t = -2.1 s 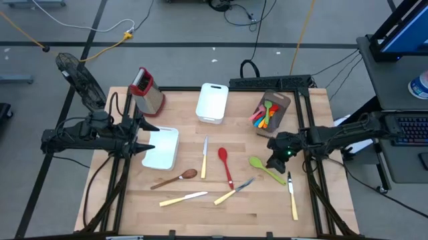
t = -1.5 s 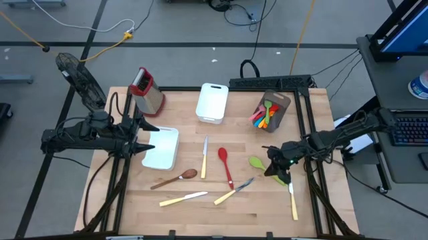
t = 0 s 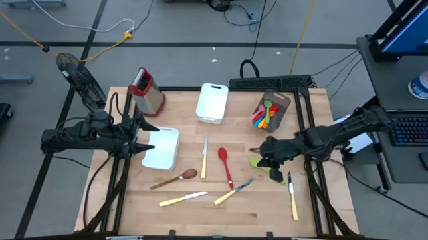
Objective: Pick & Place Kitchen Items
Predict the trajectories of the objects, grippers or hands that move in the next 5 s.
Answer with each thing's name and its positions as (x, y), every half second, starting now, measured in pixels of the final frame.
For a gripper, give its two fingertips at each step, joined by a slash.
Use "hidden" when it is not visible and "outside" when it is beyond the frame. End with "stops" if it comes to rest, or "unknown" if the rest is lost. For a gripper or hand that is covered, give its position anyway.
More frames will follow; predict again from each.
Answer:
robot's right gripper: (258, 166)/(258, 166) (273, 167)/(273, 167) (273, 168)/(273, 168) (270, 171)/(272, 166) (275, 173)/(279, 166) (271, 174)/(275, 169) (272, 175)/(275, 170) (271, 177)/(275, 170) (274, 179)/(278, 173) (274, 180)/(279, 175) (279, 175)/(280, 174)

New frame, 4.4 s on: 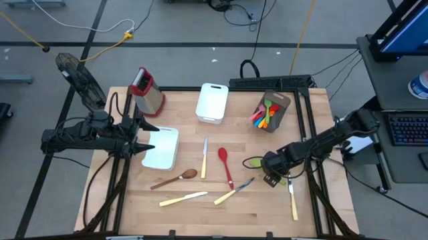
green plastic spoon: (267, 171) (268, 169) (268, 168) (263, 168) (246, 175) stops
robot's right gripper: (273, 180)/(278, 175) (279, 175)/(280, 174) (277, 175)/(279, 174) (266, 178)/(267, 177) (255, 180)/(255, 180) (247, 178)/(247, 178) (246, 179)/(247, 177) (254, 187)/(257, 184) (249, 180)/(252, 178) (255, 183)/(258, 179) (251, 191)/(256, 186)

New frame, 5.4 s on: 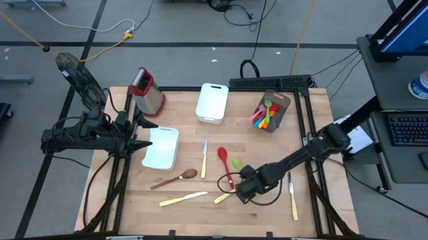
green plastic spoon: (244, 175) (244, 175) (244, 175) (244, 175) (244, 175) (244, 175) (245, 175) (240, 170) (232, 162) (224, 154) (214, 139)
robot's right gripper: (250, 191)/(256, 187) (253, 188)/(258, 184) (252, 190)/(258, 186) (252, 189)/(257, 185) (253, 187)/(257, 184) (253, 187)/(257, 184) (254, 186)/(256, 185) (254, 186)/(257, 184) (251, 183)/(253, 182) (232, 174)/(233, 173) (215, 160)/(216, 159)

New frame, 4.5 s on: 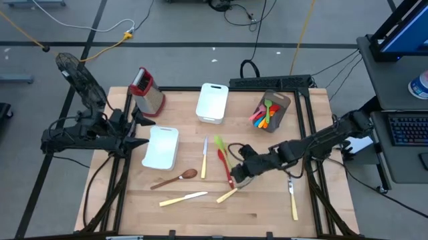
green plastic spoon: (224, 154) (214, 139) (207, 126) (207, 123) (206, 120) (206, 120) (206, 120) (206, 122) (206, 122) (207, 123) (208, 118)
robot's left gripper: (156, 123)/(149, 140) (159, 124)/(151, 138) (182, 124)/(176, 134) (194, 122)/(189, 129) (200, 122)/(194, 129) (216, 125)/(209, 133) (218, 129)/(213, 135) (216, 131)/(215, 132) (217, 132)/(216, 132) (217, 131)/(217, 132) (217, 128)/(217, 129)
robot's right gripper: (232, 174)/(233, 173) (215, 160)/(216, 159) (210, 147)/(210, 146) (210, 144)/(210, 143) (209, 141)/(210, 140) (209, 141)/(209, 140) (209, 141)/(209, 141) (209, 142)/(209, 142) (209, 143)/(209, 141) (210, 147)/(210, 144) (212, 154)/(212, 152)

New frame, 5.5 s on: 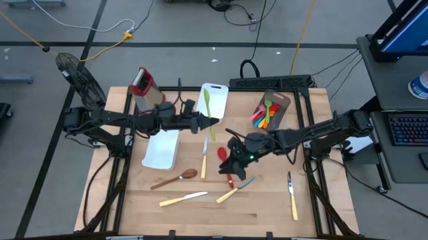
green plastic spoon: (209, 114) (206, 106) (201, 96) (206, 96) (210, 97) (210, 98) (210, 99) (209, 100) (209, 102) (211, 103) (217, 109)
robot's left gripper: (219, 120)/(219, 120) (212, 111)/(213, 111) (207, 103)/(208, 103) (213, 100)/(214, 100) (212, 104)/(214, 104) (210, 109)/(211, 109) (210, 110)/(211, 110) (209, 109)/(210, 109) (208, 113)/(209, 113) (210, 111)/(213, 110) (212, 110)/(214, 109)
robot's right gripper: (220, 172)/(220, 167) (224, 169)/(223, 163) (240, 157)/(238, 149) (245, 148)/(244, 140) (251, 136)/(250, 129) stops

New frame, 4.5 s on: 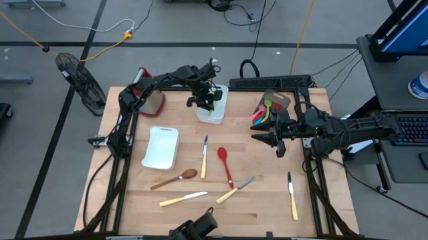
green plastic spoon: (211, 103) (217, 109) stops
robot's left gripper: (210, 111)/(213, 110) (212, 110)/(214, 109) (212, 110)/(214, 109) (215, 105)/(217, 104) (214, 96)/(216, 97) (210, 100)/(212, 102) (209, 111)/(210, 114) (176, 120)/(176, 124) (157, 128)/(156, 132) stops
robot's right gripper: (252, 135)/(251, 128) (252, 135)/(251, 128) (252, 135)/(251, 128) (252, 135)/(251, 128) (252, 136)/(251, 129) (252, 136)/(251, 129) (245, 140)/(243, 134) (215, 149)/(214, 142) (209, 159)/(212, 152) (220, 172)/(224, 168) (222, 172)/(227, 168)

